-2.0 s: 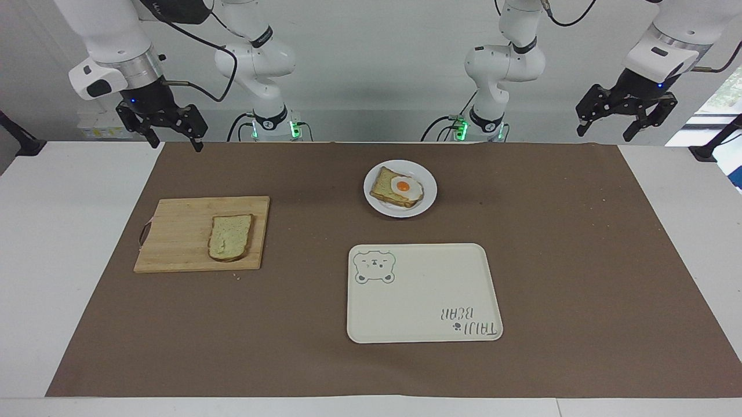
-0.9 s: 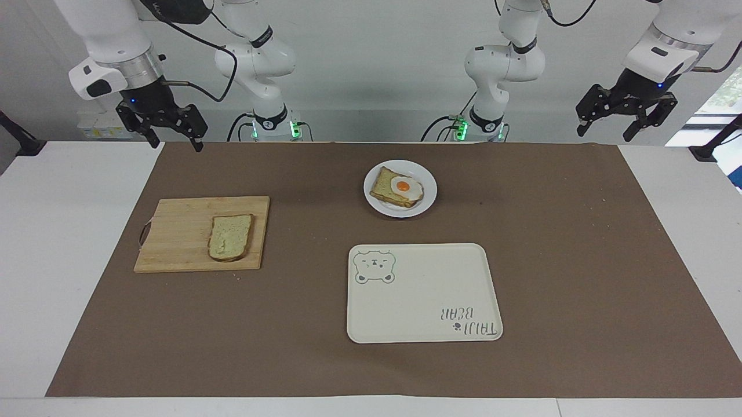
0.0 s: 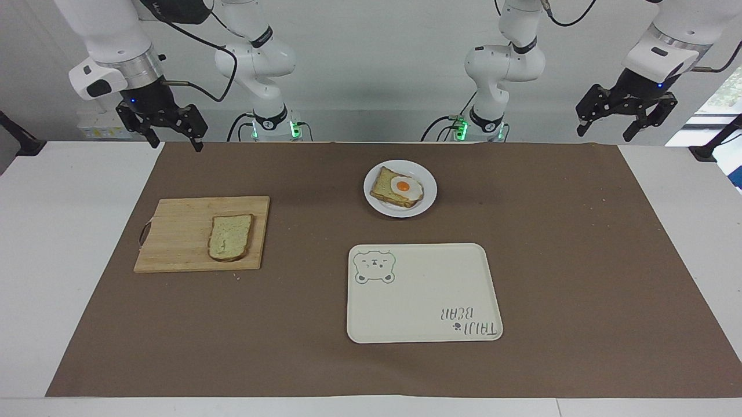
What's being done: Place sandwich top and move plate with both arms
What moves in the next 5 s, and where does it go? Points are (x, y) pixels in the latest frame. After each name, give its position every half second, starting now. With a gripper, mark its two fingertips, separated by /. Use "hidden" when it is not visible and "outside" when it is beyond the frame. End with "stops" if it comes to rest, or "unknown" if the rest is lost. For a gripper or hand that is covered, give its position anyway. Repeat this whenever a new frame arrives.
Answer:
robot's right gripper: (157, 145)/(198, 148) (158, 145)/(198, 148) (156, 144)/(197, 148) (156, 144)/(197, 148) (156, 144)/(197, 148) (156, 144)/(197, 148) (156, 144)/(197, 148) (156, 145)/(197, 148) (155, 149)/(194, 154) (171, 185)/(208, 188) (184, 227)/(217, 228)

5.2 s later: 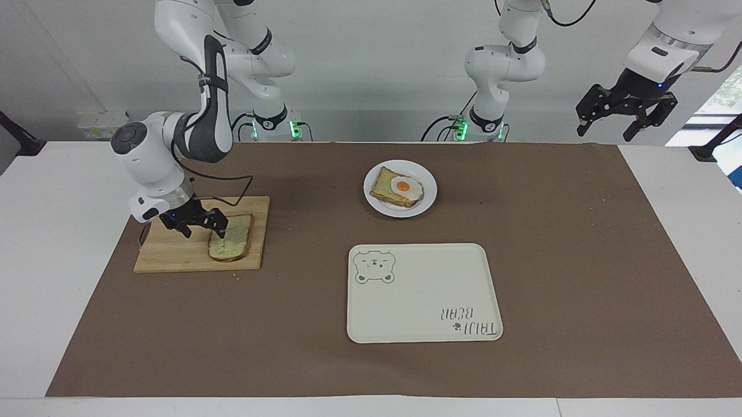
plain bread slice: (231, 236) (231, 236) (231, 236) (231, 237) (234, 240) (241, 237) (281, 208) (338, 193) (362, 191) (403, 194) (401, 192)
robot's right gripper: (190, 235)/(222, 236) (197, 241)/(225, 240) (206, 243)/(223, 242) (214, 243)/(218, 243) (216, 245)/(219, 245) (222, 227)/(225, 227) (263, 211)/(266, 210) (322, 195)/(326, 194) (372, 191)/(375, 191) (386, 198)/(390, 198) (383, 198)/(390, 196)

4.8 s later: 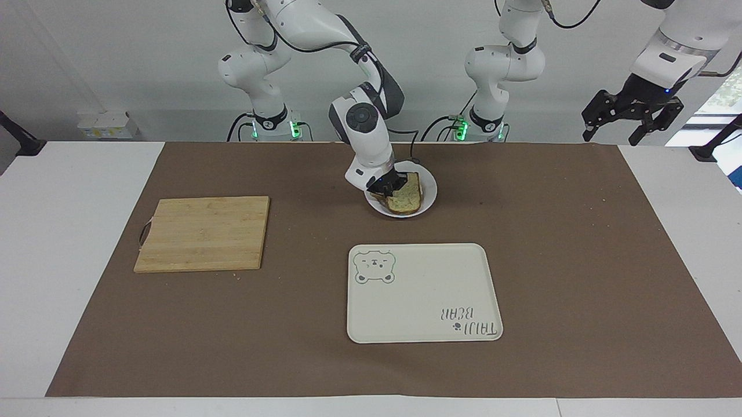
robot's left gripper: (588, 138)/(631, 142) (588, 138)/(631, 142) (588, 138)/(631, 142) (588, 138)/(631, 142) (587, 138)/(630, 142) (586, 138)/(629, 142) (584, 138)/(626, 142) (572, 137)/(612, 145) (515, 160)/(547, 175) (455, 179)/(479, 192) (436, 183)/(455, 196)
robot's right gripper: (387, 196)/(390, 196) (367, 204)/(388, 202) (318, 201)/(350, 199) (275, 197)/(307, 195) (230, 204)/(262, 203) (197, 204)/(235, 203) (175, 180)/(214, 179) (156, 147)/(199, 147) stops

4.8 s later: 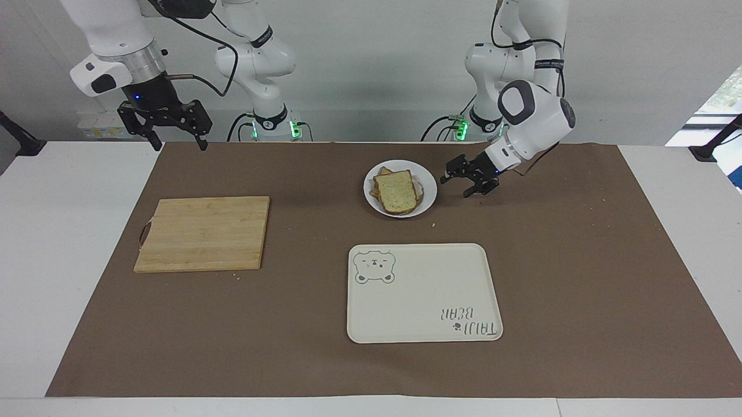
plain bread slice: (395, 191) (395, 191) (394, 191) (393, 196) (405, 214) (425, 240) (427, 271) (428, 290) (428, 295) stops
white round plate: (400, 189) (400, 189) (399, 189) (399, 192) (411, 210) (429, 236) (431, 266) (433, 283) (432, 287) stops
toasted bread slice: (397, 189) (397, 189) (395, 189) (395, 193) (406, 210) (425, 236) (425, 265) (428, 283) (427, 287) stops
fried egg: (406, 186) (406, 186) (405, 186) (405, 190) (417, 207) (437, 233) (439, 263) (440, 282) (439, 286) stops
robot's left gripper: (443, 183)/(464, 196) (430, 183)/(446, 195) (421, 187)/(432, 194) (425, 190)/(427, 191) (444, 203)/(444, 203) (466, 233)/(467, 234) (467, 268)/(468, 268) (469, 284)/(471, 285) (463, 280)/(472, 286) (492, 260)/(519, 272) (552, 203)/(593, 213)

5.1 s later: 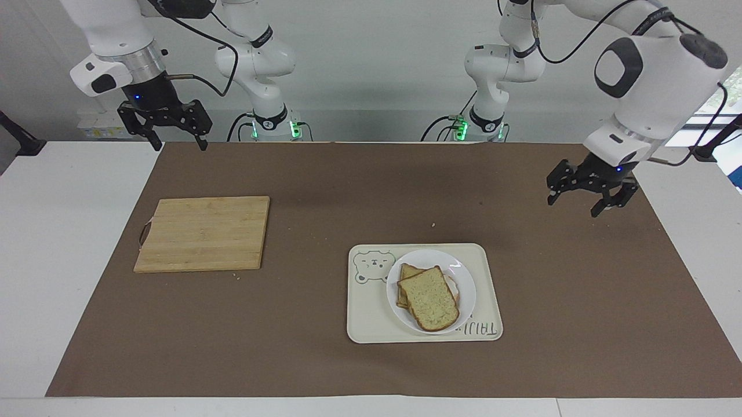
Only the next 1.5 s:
robot's left gripper: (558, 194)/(599, 205) (574, 137)/(618, 148) (582, 108)/(627, 116) (587, 111)/(631, 116)

